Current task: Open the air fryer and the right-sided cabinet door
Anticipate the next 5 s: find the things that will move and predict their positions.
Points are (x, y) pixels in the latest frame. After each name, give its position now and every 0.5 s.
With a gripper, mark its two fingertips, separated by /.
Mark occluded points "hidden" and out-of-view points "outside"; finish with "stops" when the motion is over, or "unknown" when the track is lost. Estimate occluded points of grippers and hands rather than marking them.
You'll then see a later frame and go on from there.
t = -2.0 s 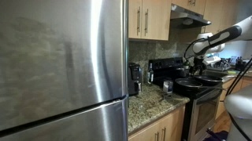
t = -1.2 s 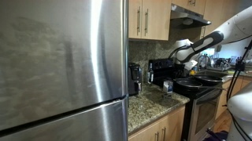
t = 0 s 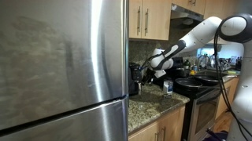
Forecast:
gripper: (148, 82)/(143, 85) (146, 83)/(141, 85) (139, 83)/(134, 85) (138, 84)/(135, 85) (140, 85)/(138, 86) (143, 87)/(141, 88) (144, 89)/(143, 90) (147, 90)/(145, 91) (148, 90)/(144, 93) (150, 87)/(146, 92) (147, 85)/(144, 91)

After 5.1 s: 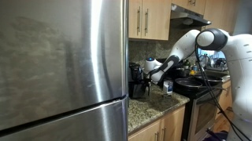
gripper: (146, 85)/(144, 91) (147, 84)/(145, 90) (147, 83)/(147, 90) (147, 83)/(147, 90) (145, 80)/(144, 86) (138, 71)/(137, 79) (139, 60)/(138, 69) (145, 62)/(143, 73) (156, 61)/(152, 72) (144, 47)/(139, 59) (156, 19)/(147, 30)

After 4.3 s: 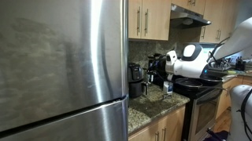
gripper: (148, 58)/(144, 69) (153, 21)/(145, 33) (162, 7)/(152, 16) outside outside (176, 11)/(169, 7) (166, 30)/(158, 28) (162, 26)/(154, 25) (158, 15)/(151, 13) (157, 27)/(150, 25) (152, 27)/(145, 26)

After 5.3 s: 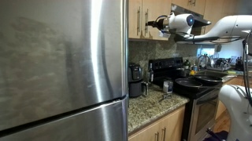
wooden cabinet door: (156, 20) (156, 20) (156, 20) (156, 20) (159, 19) (161, 19) (160, 19) (159, 19) (157, 19) stops
gripper: (153, 26)/(146, 24) (151, 24)/(144, 23) (149, 25)/(145, 24) (145, 25)/(145, 25) (148, 24)/(148, 24) (160, 22)/(160, 22) (184, 7)/(183, 7) outside outside outside (193, 7)/(179, 7)

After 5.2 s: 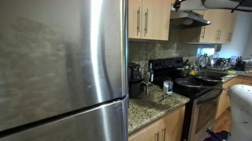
gripper: (190, 10)/(177, 10) (172, 16)/(162, 16) (168, 17)/(158, 17) (166, 15)/(157, 16) (160, 17)/(153, 17) (154, 20)/(147, 19) (153, 23)/(145, 22) (150, 24)/(144, 24) (147, 23)/(146, 23) (147, 23)/(147, 23) (155, 21)/(155, 21)

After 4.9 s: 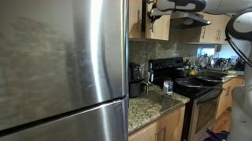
wooden cabinet door: (158, 19) (163, 19) (157, 19) stops
gripper: (153, 21)/(153, 21) (167, 18)/(167, 18) (205, 9)/(205, 9) (216, 8)/(205, 7) (204, 13)/(190, 11) (182, 21)/(171, 21) (176, 23)/(165, 23) (163, 22)/(154, 23) (160, 23)/(152, 23) (155, 24)/(147, 25) (153, 25)/(145, 25)

